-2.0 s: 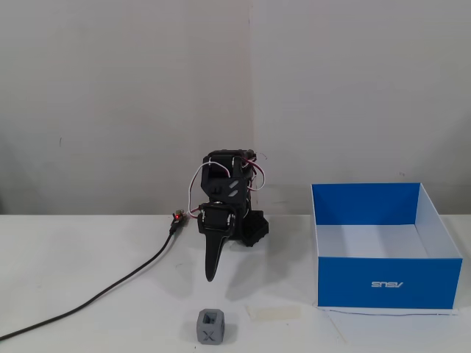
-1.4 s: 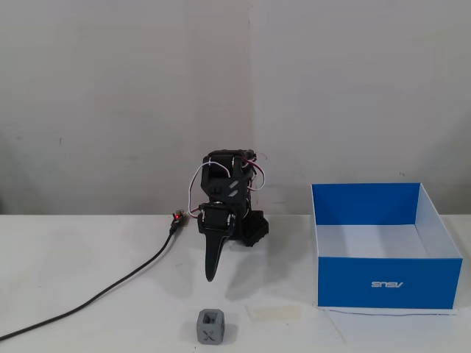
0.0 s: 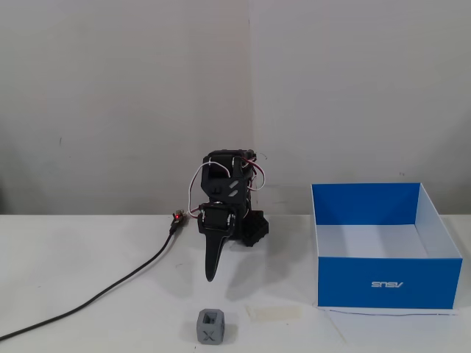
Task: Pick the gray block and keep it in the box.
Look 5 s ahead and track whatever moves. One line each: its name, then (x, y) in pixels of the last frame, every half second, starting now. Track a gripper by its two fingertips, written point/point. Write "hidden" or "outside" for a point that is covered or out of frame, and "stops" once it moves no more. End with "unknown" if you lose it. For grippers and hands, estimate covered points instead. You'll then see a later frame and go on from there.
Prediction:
gripper: (214, 282)/(214, 282) (216, 283)/(216, 283) (217, 281)/(217, 281) (216, 278)/(216, 278) (223, 279)/(221, 280) (221, 283)/(216, 289) (216, 295)/(207, 310) (216, 303)/(206, 321) (222, 311)/(213, 331) (221, 320)/(212, 341) (214, 327)/(209, 337)

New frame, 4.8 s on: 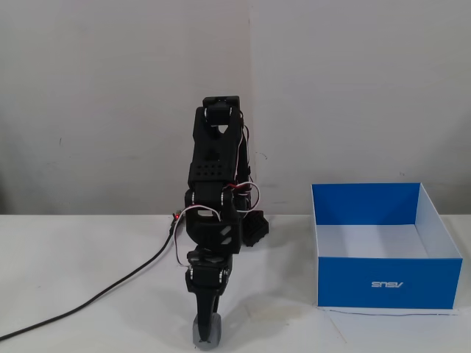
gray block: (207, 330) (205, 323) (267, 263) (324, 210) (357, 188) (372, 230) (383, 228) stops
gripper: (215, 326)/(209, 337) (214, 320)/(208, 330) (259, 272)/(260, 276) (326, 209)/(338, 207) (350, 193)/(365, 189) (357, 195)/(386, 187) (342, 207)/(343, 207) (274, 241)/(274, 241) (223, 265)/(223, 265) (207, 268)/(207, 268) (213, 280)/(213, 280)

